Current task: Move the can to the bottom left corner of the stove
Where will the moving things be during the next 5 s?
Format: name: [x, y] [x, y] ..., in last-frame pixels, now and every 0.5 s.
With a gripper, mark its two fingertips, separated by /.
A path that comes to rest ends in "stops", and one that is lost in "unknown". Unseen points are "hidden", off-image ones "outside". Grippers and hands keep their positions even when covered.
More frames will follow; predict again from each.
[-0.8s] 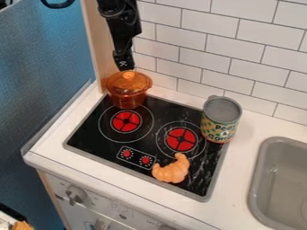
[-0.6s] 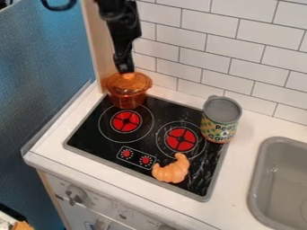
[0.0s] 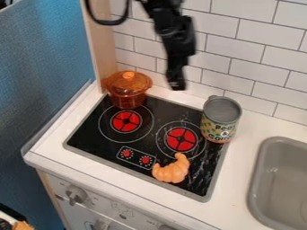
peas and carrots can: [220, 120] [219, 119] [214, 119] [210, 119] [200, 118] [180, 118] [157, 120] [126, 123] [106, 126] [100, 127] [100, 127]
black robot gripper: [178, 90]/[178, 87] [233, 106]/[233, 103] [231, 116]/[232, 113] [230, 126]/[231, 122] [222, 130]/[223, 126] [201, 128]/[201, 124] [175, 127]/[176, 123] [148, 129]/[149, 125] [131, 130]/[132, 126] [130, 123]/[131, 120] [133, 114]/[134, 111]

